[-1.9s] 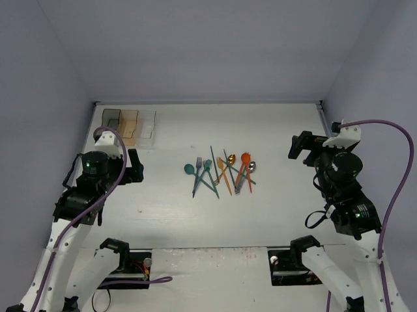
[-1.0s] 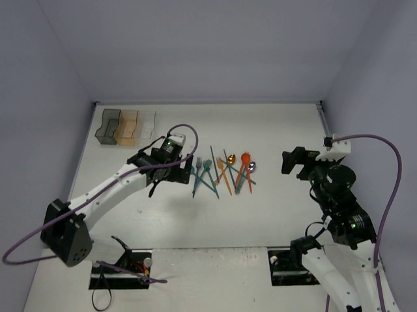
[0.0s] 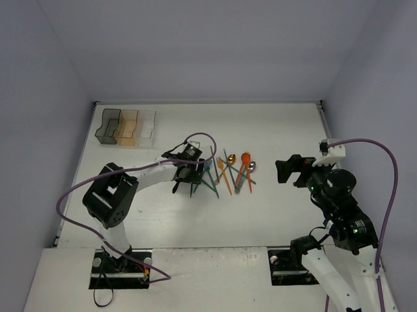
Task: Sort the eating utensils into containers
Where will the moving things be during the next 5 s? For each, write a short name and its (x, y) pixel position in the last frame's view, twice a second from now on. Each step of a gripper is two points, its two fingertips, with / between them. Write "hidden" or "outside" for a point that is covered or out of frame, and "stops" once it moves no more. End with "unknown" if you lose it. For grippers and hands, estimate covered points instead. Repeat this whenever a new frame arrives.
dark blue fork: (195, 175) (193, 175) (170, 164) (157, 158) hidden hidden hidden hidden (108, 127) stops
robot's left gripper: (180, 178)/(195, 181) (192, 180)/(195, 180) (182, 181)/(182, 181) (121, 137)/(121, 137) (96, 128)/(96, 128) (99, 132)/(99, 133) (98, 131)/(101, 132) (99, 130)/(118, 129) (174, 176)/(192, 179) (194, 191)/(205, 194) (201, 190)/(201, 190)

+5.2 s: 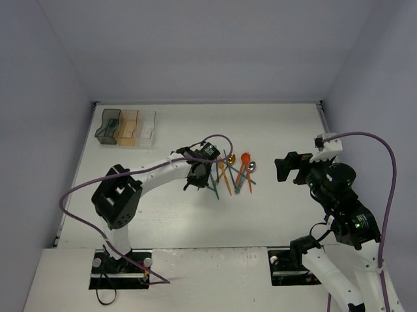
robot's left gripper: (200, 185)/(200, 185) (140, 142)/(140, 142) (97, 138)/(97, 138) (102, 146)/(103, 146) (101, 140)/(103, 140) (105, 137)/(116, 137) (176, 170)/(191, 170) (199, 186)/(211, 184) (208, 185)/(216, 184) (210, 185)/(214, 185) (208, 191)/(211, 191)

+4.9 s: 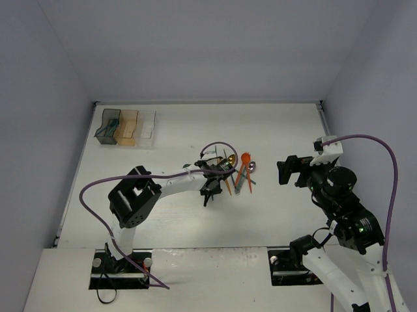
teal fork: (210, 179) (209, 180) (209, 180) (209, 180) (207, 179) (179, 146) hidden (108, 125) stops
robot's left gripper: (208, 191)/(212, 190) (206, 190)/(209, 190) (209, 181)/(213, 181) (207, 185)/(211, 185) (208, 185)/(209, 185) (172, 147)/(173, 147) (99, 120)/(99, 120) (104, 134)/(104, 134) (102, 129)/(105, 129) (126, 129)/(137, 129) (198, 167)/(207, 166)
robot's right gripper: (278, 162)/(305, 158) (279, 162)/(306, 158) (279, 162)/(306, 158) (280, 163)/(307, 159) (280, 163)/(307, 159) (280, 163)/(307, 159) (271, 161)/(297, 157) (266, 160)/(291, 156) (266, 160)/(292, 156) (267, 160)/(292, 156) (270, 159)/(295, 156)

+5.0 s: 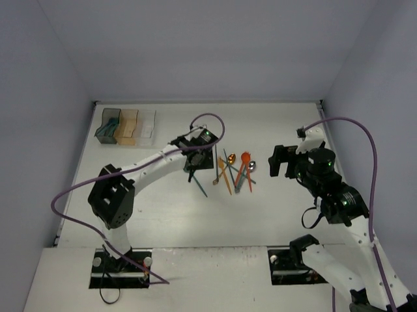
yellow fork: (224, 174) (224, 174) hidden hidden hidden hidden (221, 176) (215, 177) (195, 156) (115, 123) (107, 123)
teal chopstick: (216, 164) hidden hidden hidden hidden hidden hidden (197, 162) hidden (197, 162) (197, 162)
robot's left gripper: (198, 167)/(207, 166) (219, 181)/(226, 181) (223, 180)/(229, 179) (220, 180)/(225, 179) (223, 175)/(228, 173) (223, 175)/(229, 173) (218, 180)/(220, 179) (214, 185)/(214, 185) (190, 158)/(191, 158) (109, 128)/(110, 128) (102, 134)/(102, 134)

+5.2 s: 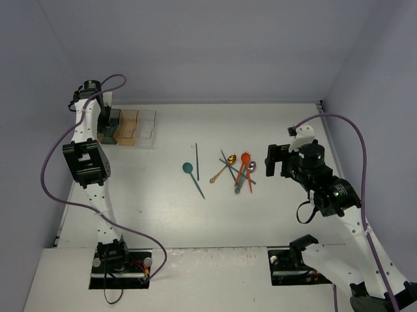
orange fork: (242, 169) (242, 169) (242, 169) (242, 169) (241, 169) (240, 169) hidden (217, 145) (211, 142) stops
robot's left gripper: (103, 132)/(103, 132) (102, 127)/(106, 127) (102, 124)/(110, 124) (127, 146)/(141, 145) (132, 181)/(146, 180) (133, 183)/(148, 182) (136, 182)/(150, 181) (164, 173)/(177, 173) (192, 163)/(202, 163) (206, 161)/(212, 161) (211, 162)/(211, 162)
robot's right gripper: (266, 161)/(292, 157) (265, 161)/(291, 157) (259, 160)/(283, 157) (237, 164)/(254, 164) (236, 170)/(240, 171) (236, 172)/(239, 173) (231, 163)/(232, 163) (213, 153)/(214, 153) (209, 151)/(209, 151) stops

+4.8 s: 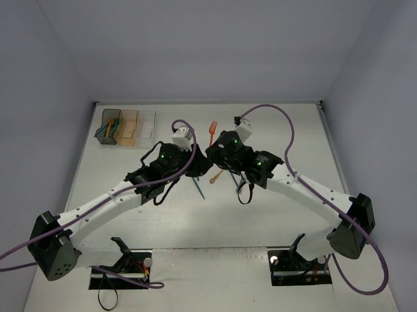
orange fork: (210, 142) (208, 138) (156, 131) (119, 125) (110, 128) stops
robot's left gripper: (209, 163)/(212, 163) (208, 160)/(208, 160) (162, 154)/(162, 154) (118, 137)/(118, 137) (112, 135)/(112, 135) (112, 132)/(113, 130) (103, 135)/(110, 127) (153, 165)/(166, 160) (187, 184)/(197, 180) (192, 185)/(198, 182) (189, 182)/(189, 182)
robot's right gripper: (207, 151)/(208, 151) (202, 149)/(217, 155) (237, 132)/(259, 141) (255, 137)/(281, 139) (260, 140)/(286, 140) (261, 142)/(288, 141) (261, 142)/(289, 142) (269, 144)/(297, 144) (272, 150)/(300, 149) (274, 152)/(301, 151) (273, 154)/(300, 153)

